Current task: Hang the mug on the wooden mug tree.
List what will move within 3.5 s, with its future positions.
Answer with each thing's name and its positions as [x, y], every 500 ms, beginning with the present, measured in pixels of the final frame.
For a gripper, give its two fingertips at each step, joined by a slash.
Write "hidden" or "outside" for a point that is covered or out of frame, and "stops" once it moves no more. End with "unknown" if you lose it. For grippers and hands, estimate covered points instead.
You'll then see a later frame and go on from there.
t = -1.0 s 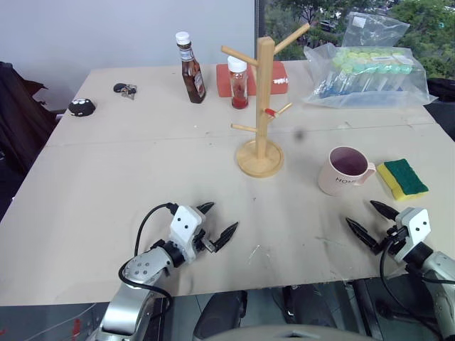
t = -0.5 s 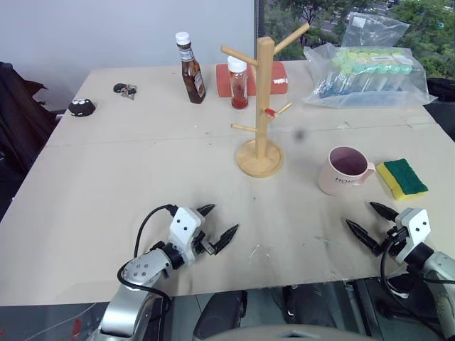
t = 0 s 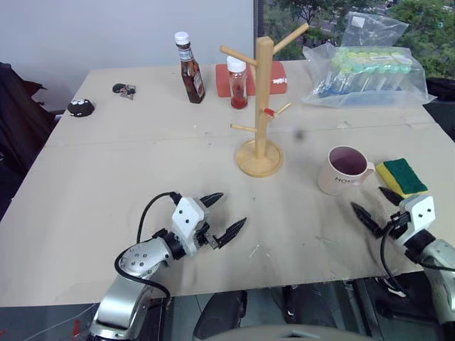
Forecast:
pink HOME mug: [345, 170] [345, 170] [341, 177] [337, 170] [293, 145] [274, 146] [260, 139] [253, 138]
left gripper: [223, 193]/[247, 217] [250, 181]/[267, 216] [248, 175]/[268, 207] [220, 165]/[249, 184] [206, 154]/[237, 178] [216, 161]/[245, 188] [215, 159]/[245, 187] [212, 151]/[242, 179]
right gripper: [351, 202]/[379, 187] [356, 179]/[385, 166] [353, 179]/[360, 173] [348, 161]/[351, 152] [304, 130]/[306, 123] [284, 127]/[285, 120] [272, 123]/[277, 111] [268, 120]/[283, 92]

